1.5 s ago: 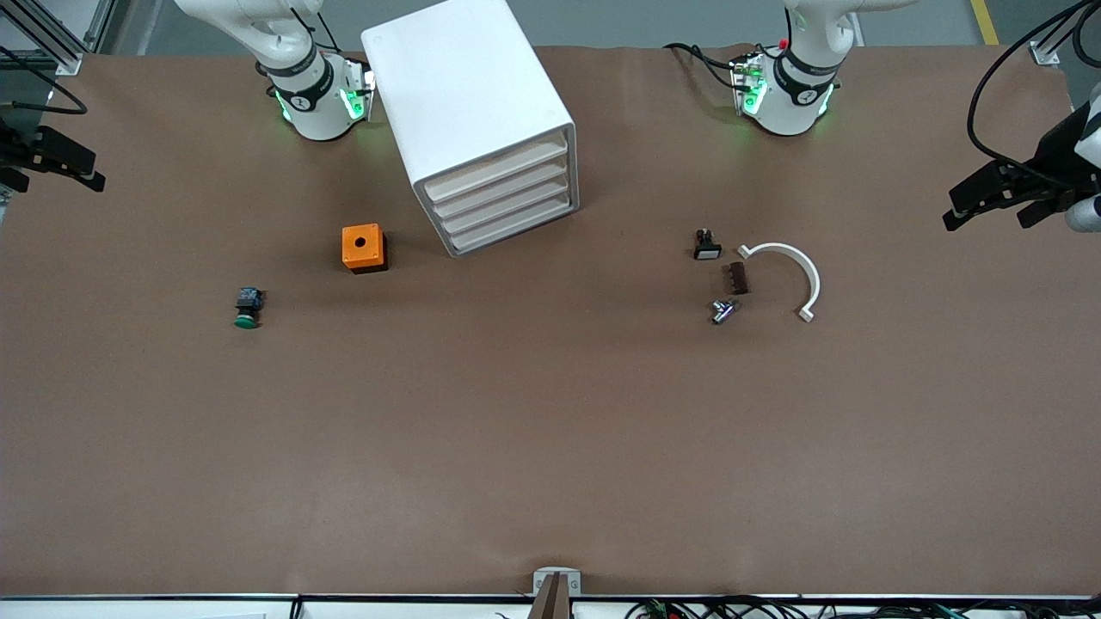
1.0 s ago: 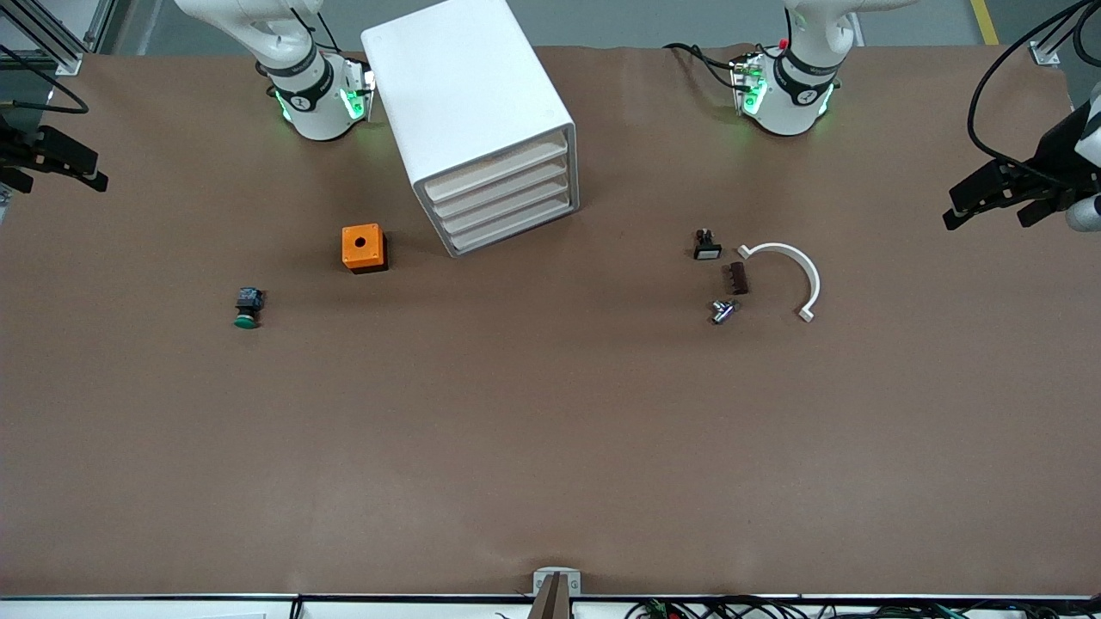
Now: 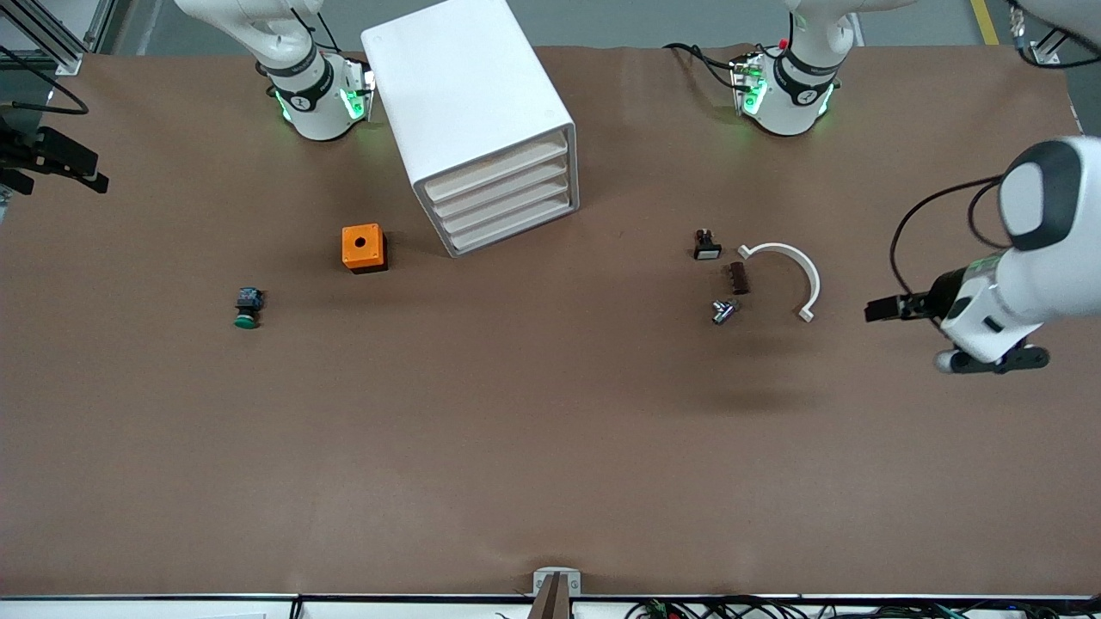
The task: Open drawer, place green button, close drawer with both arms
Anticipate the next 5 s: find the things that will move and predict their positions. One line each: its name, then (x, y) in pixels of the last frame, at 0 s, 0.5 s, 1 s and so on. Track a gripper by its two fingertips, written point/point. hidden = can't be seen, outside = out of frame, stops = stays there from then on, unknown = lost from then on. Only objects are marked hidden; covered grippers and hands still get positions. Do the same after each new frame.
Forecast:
green push button: (248, 308) (248, 308) (248, 308) (248, 308) (248, 308) (248, 308) (248, 308) (248, 308) (247, 308) (251, 309) (273, 312)
robot's left gripper: (869, 316)/(923, 312) (795, 344)/(842, 328) (714, 338)/(746, 298) (651, 325)/(661, 275) (600, 309)/(597, 265) (571, 275)/(568, 240) (548, 247)/(546, 221) (535, 213)/(534, 188) (537, 199)/(535, 181) (535, 185)/(534, 176) (535, 182)/(535, 180)
robot's right gripper: (34, 188)/(104, 187) (38, 203)/(107, 202) (47, 233)/(114, 233) (51, 271)/(114, 274) (131, 310)/(183, 313) (185, 298)/(230, 304) (200, 295)/(243, 301) (213, 299)/(255, 303) (223, 300)/(262, 304) (236, 302)/(255, 305) (236, 301)/(255, 306)

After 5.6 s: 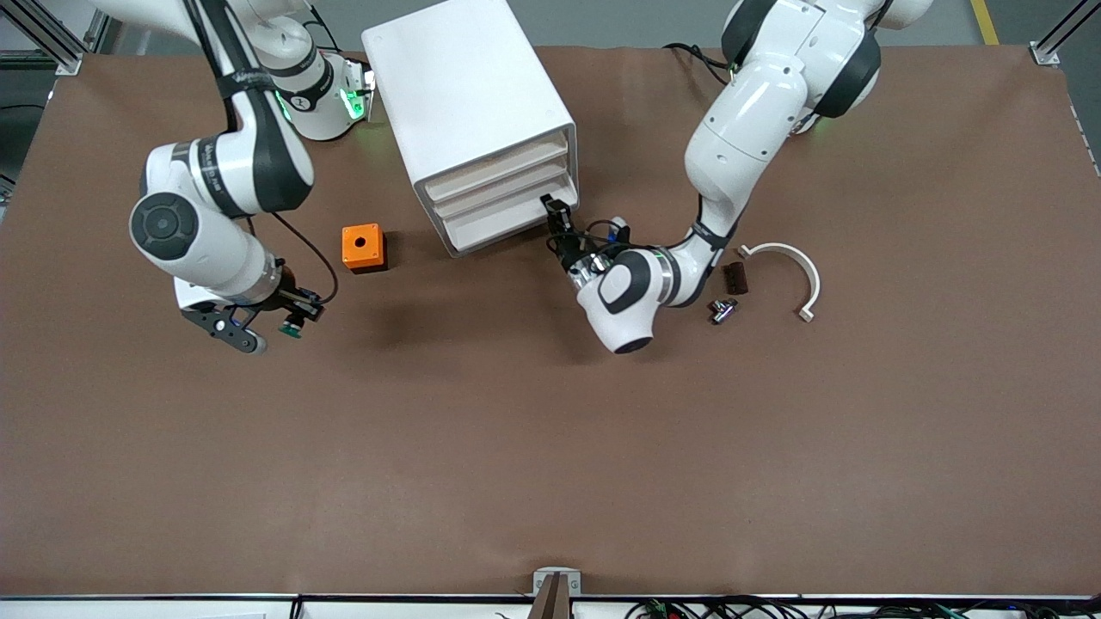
green push button: (299, 316) (381, 299) (463, 282) (504, 265) (515, 248) (518, 244) (518, 244) (518, 244) (518, 244) hidden hidden
white drawer: (495, 191) (504, 206) (513, 222) stops
robot's left gripper: (544, 199)/(543, 196) (565, 242)/(565, 238) (567, 253)/(566, 240) (571, 274)/(575, 242) (592, 304)/(607, 263) (613, 324)/(641, 285) (601, 359)/(635, 325) (566, 363)/(608, 338) (538, 354)/(582, 335) (528, 337)/(570, 320) (508, 306)/(550, 291)
robot's right gripper: (297, 302)/(316, 313) (384, 306)/(400, 320) (478, 273)/(493, 288) (503, 258)/(517, 273) (508, 235)/(523, 248) (512, 214)/(547, 240) (422, 239)/(472, 264) (263, 255)/(324, 270) (117, 247)/(183, 254) (63, 247)/(129, 251) outside/(70, 231)

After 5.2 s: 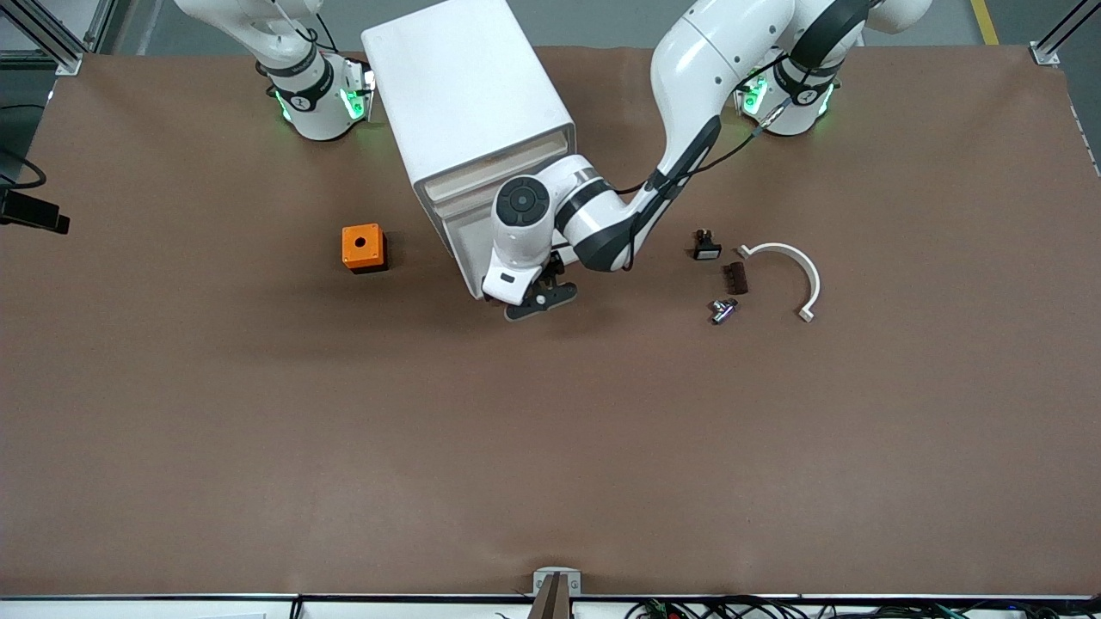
white drawer: (514, 227) (502, 204) (497, 194) (493, 187) stops
robot's left gripper: (500, 296)/(542, 280) (484, 270)/(525, 254) (475, 250)/(515, 234) (469, 241)/(507, 222) (467, 239)/(504, 217) (501, 301)/(538, 273) (611, 331)/(654, 298) (738, 308)/(793, 284) (880, 243)/(945, 237) (914, 214)/(977, 212) (940, 219)/(1008, 217)
robot's right gripper: outside/(64, 225) outside/(62, 205) (27, 173)/(94, 177) (43, 176)/(108, 177) (50, 176)/(117, 177) (64, 173)/(134, 172) (43, 170)/(110, 171) (42, 169)/(109, 170) (36, 169)/(104, 170) (26, 166)/(94, 168) (23, 164)/(91, 167)

